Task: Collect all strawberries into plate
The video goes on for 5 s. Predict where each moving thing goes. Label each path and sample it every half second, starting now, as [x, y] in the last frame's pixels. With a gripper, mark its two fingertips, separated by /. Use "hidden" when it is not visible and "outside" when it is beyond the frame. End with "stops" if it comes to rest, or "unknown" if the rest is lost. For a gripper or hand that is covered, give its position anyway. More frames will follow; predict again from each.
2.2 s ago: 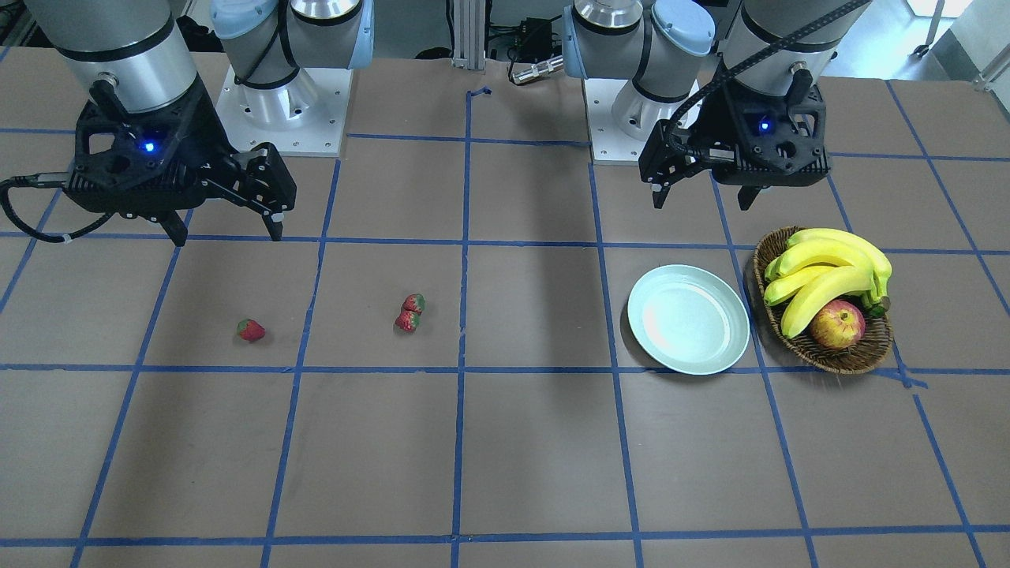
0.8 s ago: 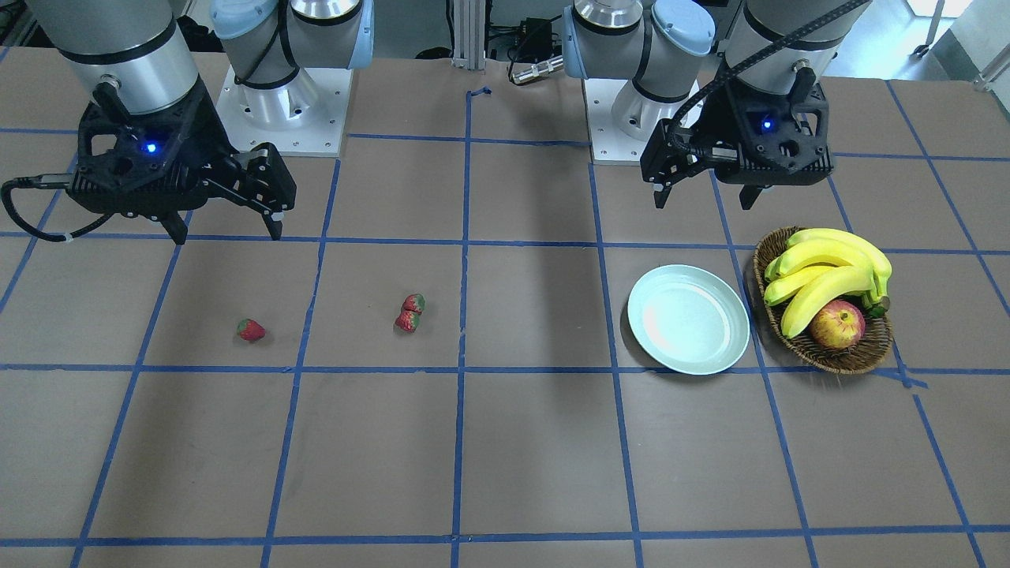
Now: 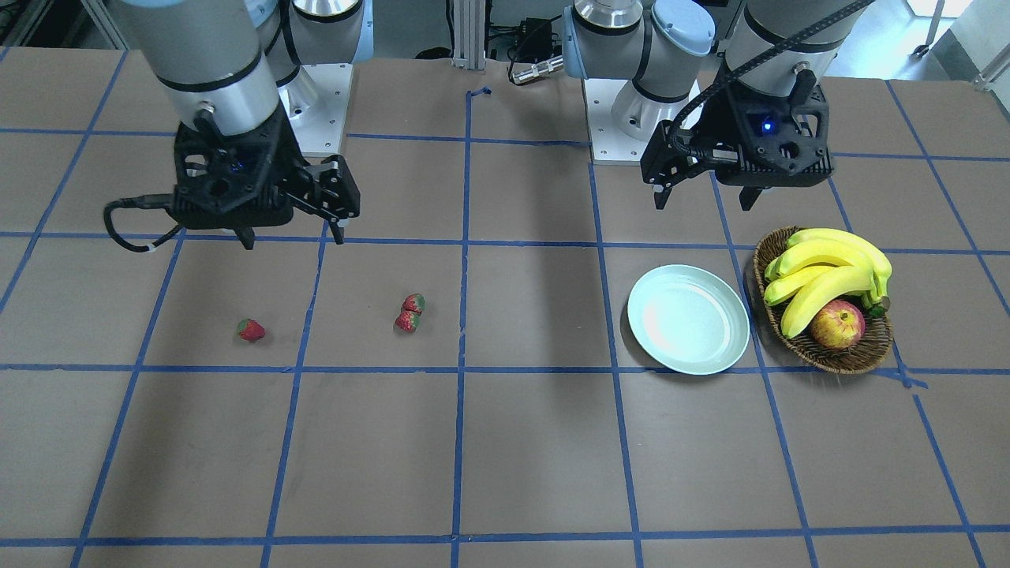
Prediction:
red strawberry: [407, 320] [407, 320] [407, 321] [407, 324] [415, 326] [426, 326] [471, 321] [523, 315] [538, 316] [550, 319] [562, 322]
robot's left gripper: [743, 203]/[665, 203] [741, 203]/[663, 203] [739, 202]/[661, 202] [737, 202]/[659, 202] [736, 202]/[659, 202] [735, 205]/[658, 204] [737, 204]/[660, 203] [737, 202]/[660, 201] [736, 201]/[659, 200] [737, 196]/[659, 195] [717, 205]/[643, 203]
robot's right gripper: [338, 238]/[256, 243] [407, 284]/[339, 283] [422, 317]/[364, 314] [427, 328]/[377, 326] [424, 324]/[402, 323] [432, 331]/[411, 330] [495, 317]/[473, 315] [530, 312]/[506, 311] [518, 312]/[462, 311] [444, 313]/[390, 310] [429, 308]/[388, 306]

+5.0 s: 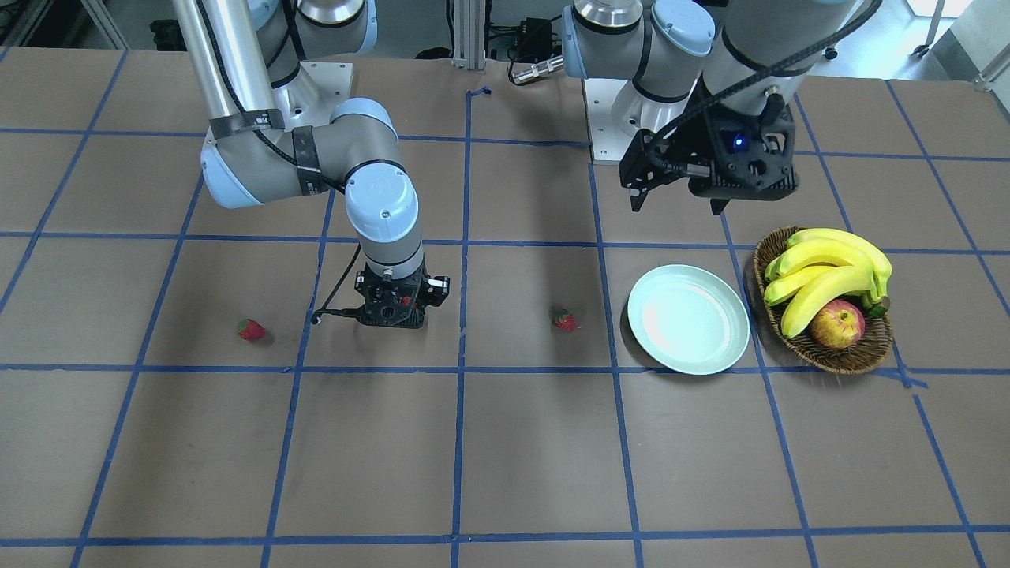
red strawberry: [563, 322] [563, 322] [563, 322] [563, 322] [563, 322] [563, 322] [563, 322] [563, 322] [563, 322] [574, 323] [594, 325]
red strawberry: [413, 303] [448, 305] [483, 308] [520, 305] [554, 293] [556, 291] [557, 290] hidden hidden hidden [557, 290]
red strawberry: [251, 330] [251, 330] [251, 330] [251, 330] [251, 330] [251, 330] [252, 330] [254, 331] [256, 331] [311, 325] [407, 313]
robot's left gripper: [714, 209]/[640, 206] [670, 265]/[608, 266] [659, 279]/[600, 282] [664, 281]/[604, 284] [656, 281]/[598, 284] [627, 298]/[572, 307] [602, 318]/[551, 329] [595, 321]/[548, 332] [585, 329]/[550, 336] [565, 327]/[548, 330] [595, 331]/[578, 333]
robot's right gripper: [427, 308]/[391, 306] [444, 309]/[424, 307] [505, 304]/[487, 302] [520, 308]/[483, 306] [451, 324]/[395, 323] [333, 342]/[272, 339] [270, 334]/[211, 337] [282, 328]/[232, 332] [270, 330]/[245, 332] [310, 330]/[287, 330] [422, 314]/[402, 312]

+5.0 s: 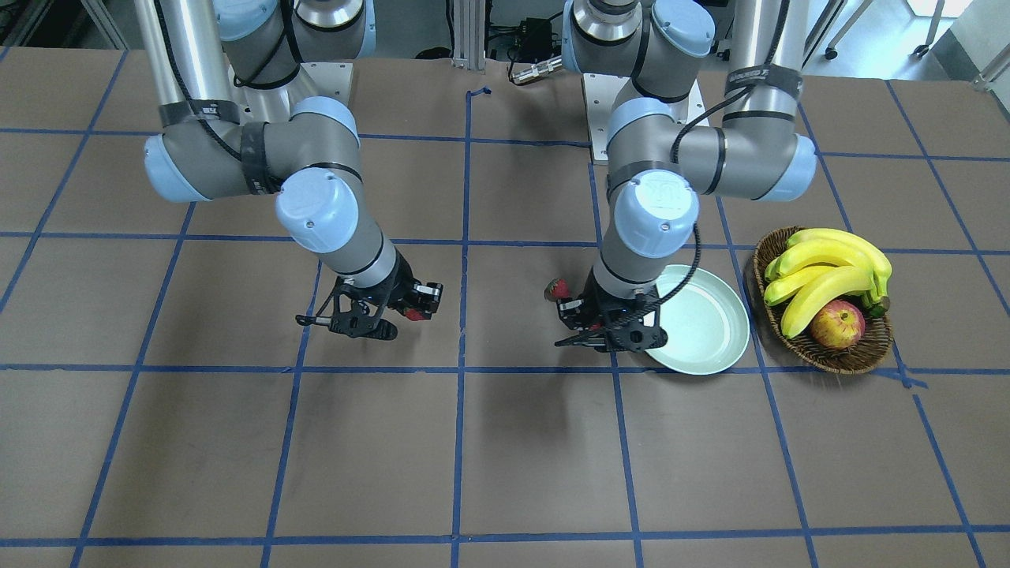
red strawberry: [595, 325] hidden hidden hidden hidden [693, 346] stops
red strawberry: [557, 290] [557, 290] [557, 290] hidden hidden hidden [555, 287] [547, 273] [540, 260] hidden hidden
red strawberry: [413, 312] [461, 314] [504, 316] stops
robot's left gripper: [602, 331]/[584, 333] [684, 336]/[666, 337] [712, 335]/[695, 334] [714, 333]/[691, 332] [680, 315]/[624, 314] [604, 288]/[551, 296] [592, 285]/[544, 294] [574, 294]/[542, 302] [553, 295]/[546, 297] [555, 289]/[549, 290] [559, 259]/[518, 268]
robot's right gripper: [428, 313]/[408, 311] [499, 308]/[479, 305] [523, 310]/[479, 305] [480, 298]/[420, 294] [357, 241]/[286, 235] [319, 201]/[238, 192] [312, 210]/[229, 202] stops

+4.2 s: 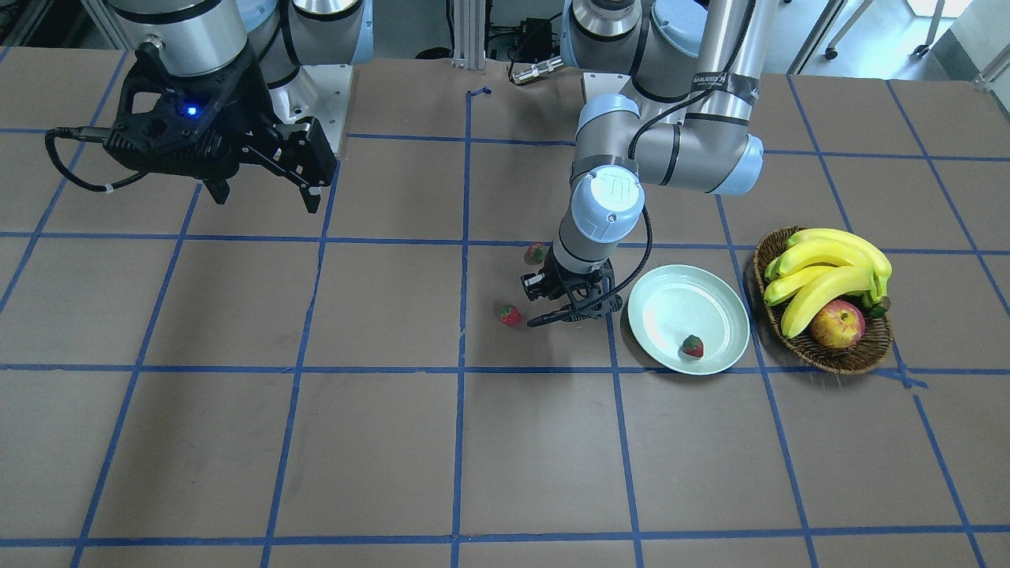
red strawberry: [537, 254] hidden hidden hidden hidden hidden hidden [713, 319] [679, 305] [654, 295] [649, 295]
robot's left gripper: [555, 296]/[550, 297] [556, 276]/[538, 280] [561, 246]/[513, 255] [552, 242]/[521, 248] [541, 251]/[527, 253] [572, 273]/[556, 275] [673, 303]/[657, 303] [714, 312]/[698, 312] [729, 312]/[703, 313] [707, 313]/[652, 317] [589, 312]/[535, 321]

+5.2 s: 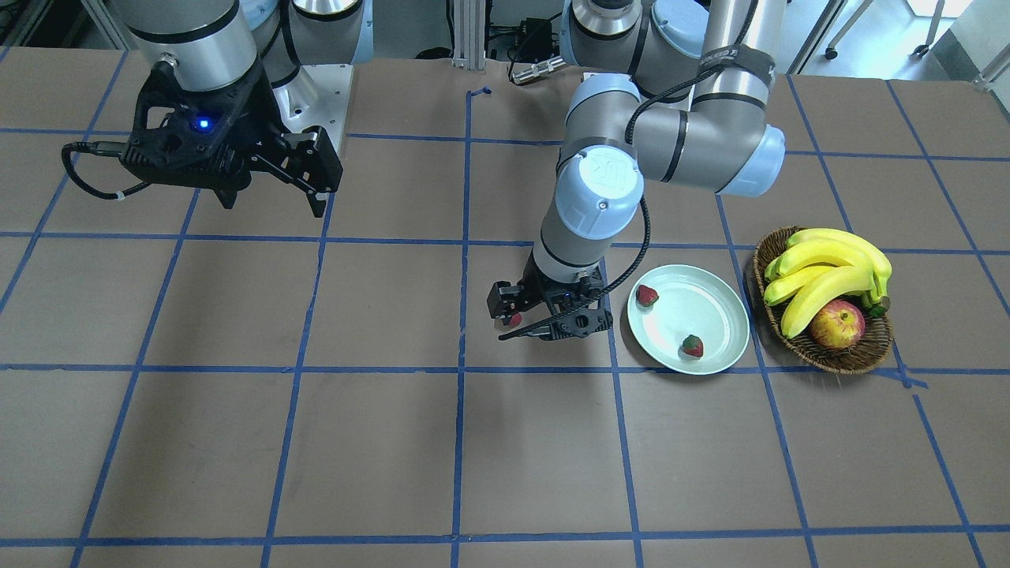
red strawberry: [508, 316] hidden hidden hidden hidden hidden [696, 309] hidden hidden hidden [694, 289]
robot's left gripper: [562, 310]/[510, 320] [537, 314]/[485, 329] [538, 310]/[490, 325] [522, 316]/[502, 322] [528, 320]/[509, 325] [646, 318]/[625, 320] [704, 310]/[684, 311] [701, 310]/[678, 311] [733, 295]/[674, 300] [724, 254]/[651, 254] [719, 219]/[639, 211]

